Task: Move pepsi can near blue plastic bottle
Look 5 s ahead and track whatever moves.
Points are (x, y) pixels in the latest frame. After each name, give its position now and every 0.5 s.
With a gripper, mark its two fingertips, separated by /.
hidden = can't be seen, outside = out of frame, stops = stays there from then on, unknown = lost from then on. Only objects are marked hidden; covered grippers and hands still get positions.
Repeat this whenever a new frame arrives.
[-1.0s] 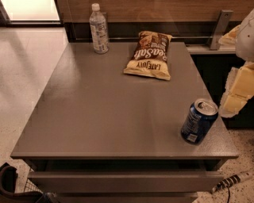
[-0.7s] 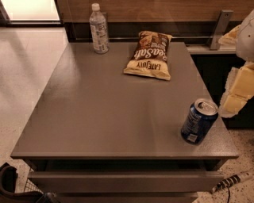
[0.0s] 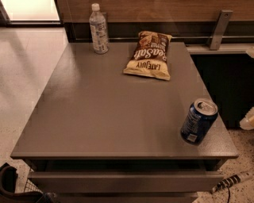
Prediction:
blue pepsi can: (199, 121) (199, 121) (199, 121) (199, 121) (199, 121) (199, 121) (199, 121) (199, 121) (199, 121) (195, 122) (193, 122)
robot gripper: (242, 126)/(247, 51) (239, 131)/(248, 59) (236, 135)/(250, 67) (233, 139)/(250, 74) (229, 140)/(246, 79) (219, 144)/(240, 90) (212, 149)/(234, 97) (203, 151)/(224, 105) (190, 146)/(210, 113) (183, 135)/(199, 117) (182, 135)/(198, 117)

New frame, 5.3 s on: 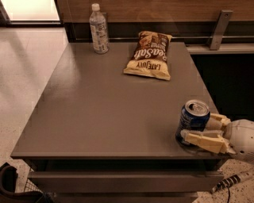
blue pepsi can: (192, 123) (180, 107) (160, 83) (146, 62) (131, 41) (120, 28) (116, 31) (113, 36) (114, 39) stops
robot gripper: (182, 134)/(197, 117) (170, 117)/(184, 102) (150, 92)/(164, 79) (136, 71)/(149, 58) (123, 50)/(134, 37) (112, 36)/(122, 24) (108, 38)/(117, 27) (105, 42)/(114, 32) (106, 45)/(115, 36) (107, 46)/(116, 38) (105, 47)/(115, 38)

